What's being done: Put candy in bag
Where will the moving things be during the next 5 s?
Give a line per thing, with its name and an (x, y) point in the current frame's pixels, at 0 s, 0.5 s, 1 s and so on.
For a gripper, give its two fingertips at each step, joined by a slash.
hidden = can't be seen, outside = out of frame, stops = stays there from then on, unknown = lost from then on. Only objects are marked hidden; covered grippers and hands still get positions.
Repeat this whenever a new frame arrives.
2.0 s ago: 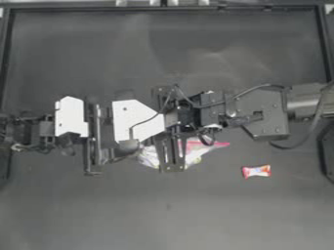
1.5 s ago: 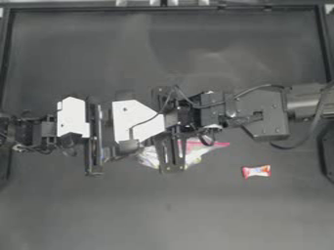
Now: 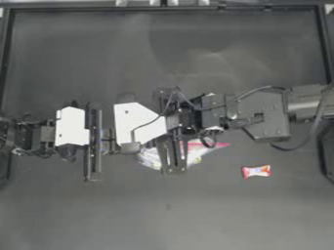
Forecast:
left gripper: (136, 140)/(136, 143) (135, 141)/(135, 143) (135, 141)/(135, 144) (135, 141)/(135, 144) (134, 141)/(134, 144) (134, 140)/(134, 143) (134, 140)/(134, 143) (134, 140)/(134, 143) (134, 140)/(134, 142) (133, 138)/(133, 141) (129, 135)/(129, 138)
right gripper: (145, 140)/(145, 144) (154, 141)/(154, 144) (165, 141)/(166, 145) (180, 142)/(180, 146) (195, 143)/(195, 146) (208, 144)/(208, 147) (214, 144)/(214, 147) (221, 144)/(221, 147) (225, 144)/(225, 147) (227, 141)/(227, 144) (225, 133)/(224, 136)

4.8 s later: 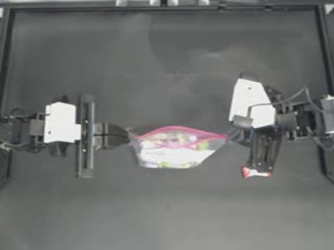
left gripper: (130, 136)/(130, 138) (128, 135)/(128, 137) (130, 137)/(130, 139) (132, 139)/(132, 141) (135, 141)/(135, 143) (139, 143)/(139, 146) (141, 145)/(141, 148) stops
right gripper: (228, 136)/(227, 139) (221, 130)/(220, 133) (218, 133)/(218, 136) (216, 137)/(215, 140) (214, 141)/(213, 144) (212, 144)/(211, 147) (210, 146)/(210, 149) (210, 147)/(209, 151) (211, 142)/(209, 155) (215, 129)/(210, 163) (229, 123)/(224, 156)

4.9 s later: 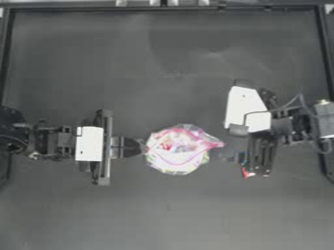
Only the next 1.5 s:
right gripper: (223, 123)/(218, 157) (247, 122)/(243, 155) (261, 147)/(260, 181) (259, 148)/(260, 180)

